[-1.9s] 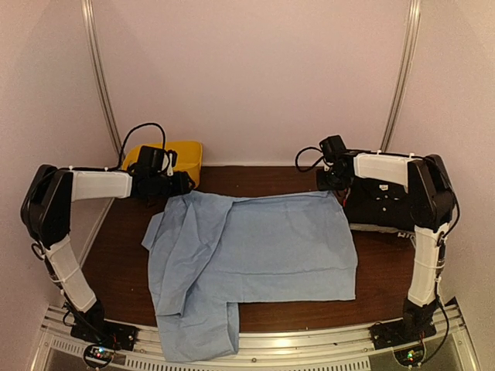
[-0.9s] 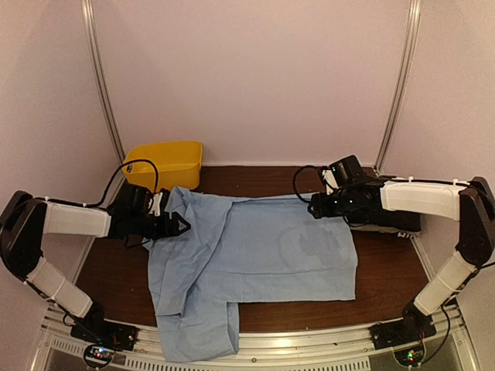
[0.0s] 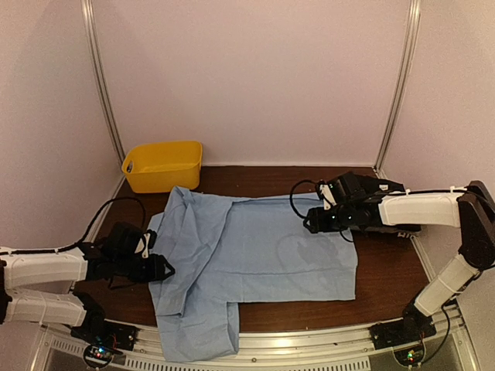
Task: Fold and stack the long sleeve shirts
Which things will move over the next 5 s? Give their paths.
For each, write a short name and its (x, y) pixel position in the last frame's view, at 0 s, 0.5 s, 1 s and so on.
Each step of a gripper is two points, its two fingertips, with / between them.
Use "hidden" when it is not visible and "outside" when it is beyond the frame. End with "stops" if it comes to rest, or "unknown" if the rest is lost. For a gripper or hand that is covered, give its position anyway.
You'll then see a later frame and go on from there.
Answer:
robot's left gripper: (162, 274)/(174, 271) (167, 273)/(172, 272) (171, 272)/(172, 272) (179, 202)/(179, 202) (190, 151)/(190, 151) (197, 126)/(197, 126) (198, 181)/(198, 181) (192, 183)/(196, 182) (173, 170)/(189, 167) (175, 230)/(192, 230) (168, 272)/(187, 272)
robot's right gripper: (304, 224)/(320, 223) (305, 227)/(320, 227) (305, 227)/(320, 227) (305, 227)/(320, 226) (309, 218)/(325, 217) (313, 219)/(330, 218) (313, 223)/(329, 222) (313, 225)/(329, 224) (317, 231)/(334, 230) (310, 259)/(328, 255) (294, 279)/(312, 273)

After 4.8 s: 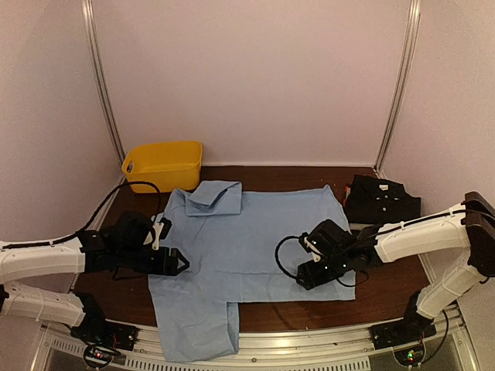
light blue long sleeve shirt: (240, 259) (239, 257) (240, 257) (240, 257) (240, 257) (240, 256) (238, 252) (237, 250) stops
robot's left gripper: (170, 264)/(188, 264) (164, 275)/(184, 273) (155, 281)/(177, 278) (151, 299)/(170, 295) (161, 299)/(170, 297) (166, 294)/(166, 294) (152, 251)/(153, 251) (153, 250)/(154, 250) (160, 238)/(161, 238) (160, 228)/(161, 228) (160, 228)/(160, 228)
robot's right gripper: (297, 280)/(315, 274) (294, 275)/(312, 269) (309, 274)/(327, 269) (308, 275)/(325, 271) (306, 275)/(324, 271) (309, 272)/(327, 268) (315, 278)/(334, 272) (311, 287)/(329, 279) (300, 302)/(318, 290) (293, 302)/(311, 287) (299, 297)/(315, 284)

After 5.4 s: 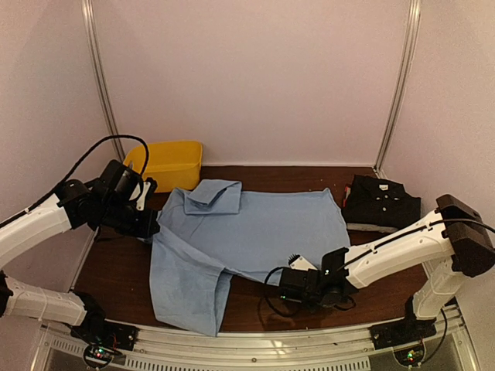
robot's left gripper: (158, 229)/(158, 229) (157, 229)/(157, 229) (150, 231)/(150, 231) (154, 228)/(154, 228) (162, 230)/(162, 230) (164, 232)/(164, 232) (169, 229)/(169, 229) (176, 211)/(176, 211) (167, 229)/(170, 229) (155, 225)/(171, 224) (149, 208)/(171, 207)
robot's right gripper: (310, 293)/(320, 285) (321, 288)/(321, 288) (323, 275)/(323, 275) (328, 254)/(330, 253) (336, 247)/(340, 244) (337, 243)/(341, 241) (330, 230)/(335, 228) (308, 233)/(314, 231) (299, 245)/(305, 243) (268, 259)/(278, 253) (211, 310)/(228, 294)

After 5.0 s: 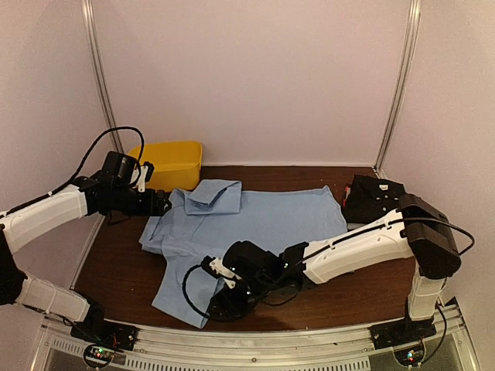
light blue long sleeve shirt: (236, 240) (236, 240) (236, 240) (236, 239) (240, 236) (244, 232) stops
robot's left gripper: (149, 207)/(171, 206) (147, 204)/(170, 203) (147, 207)/(170, 206) (146, 207)/(169, 207) (145, 205)/(169, 205) (144, 209)/(168, 208) (146, 217)/(169, 215) stops
robot's right gripper: (209, 312)/(226, 296) (189, 331)/(206, 314) (192, 323)/(202, 315) (197, 314)/(197, 314) (197, 266)/(197, 266) (208, 236)/(208, 236) (232, 216)/(234, 219) (231, 214)/(242, 216) (223, 264)/(237, 260) (222, 268)/(235, 264) (218, 265)/(230, 262)

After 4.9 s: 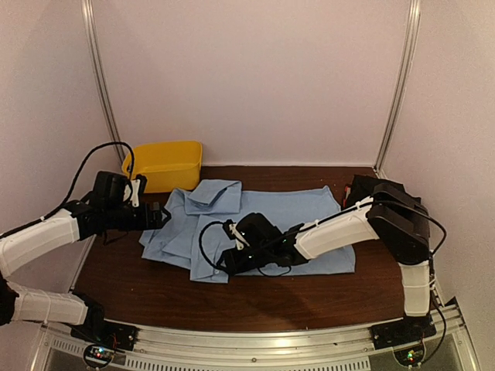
robot's left gripper: (147, 219)/(170, 216) (147, 221)/(170, 218) (148, 224)/(172, 220) (151, 239)/(173, 235) (142, 241)/(167, 237) (145, 242)/(166, 239) (149, 236)/(170, 233) (153, 236)/(172, 233) (154, 236)/(170, 234) (157, 242)/(164, 242) (153, 245)/(156, 244)
robot's right gripper: (218, 265)/(230, 262) (231, 251)/(232, 251) (242, 227)/(242, 227) (241, 242)/(250, 241) (241, 249)/(252, 246) (237, 250)/(250, 246) (233, 261)/(248, 256) (236, 264)/(251, 260) (235, 259)/(241, 257) (233, 235)/(233, 235) (232, 193)/(232, 193)

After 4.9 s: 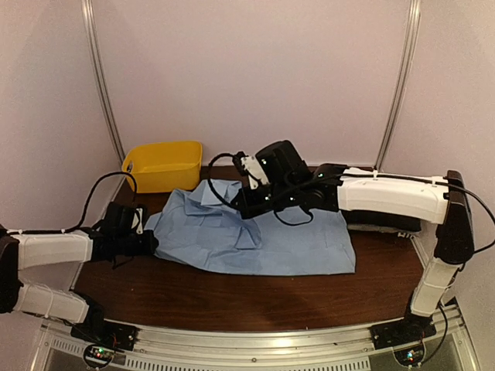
robot's left gripper: (155, 243)/(157, 242) (149, 252)/(152, 251) (147, 254)/(152, 253) (144, 257)/(155, 255) (139, 268)/(151, 264) (134, 254)/(152, 247) (131, 196)/(152, 188) (112, 183)/(137, 174) (118, 188)/(143, 181) (127, 197)/(151, 191) (136, 205)/(160, 200)
robot's right gripper: (233, 204)/(233, 204) (224, 164)/(224, 164) (217, 131)/(217, 131) (210, 128)/(210, 128) (207, 137)/(207, 137) (204, 154)/(204, 154) (192, 167)/(192, 167) (174, 210)/(174, 210) (219, 264)/(219, 264) (242, 271)/(242, 271) (262, 286)/(262, 286)

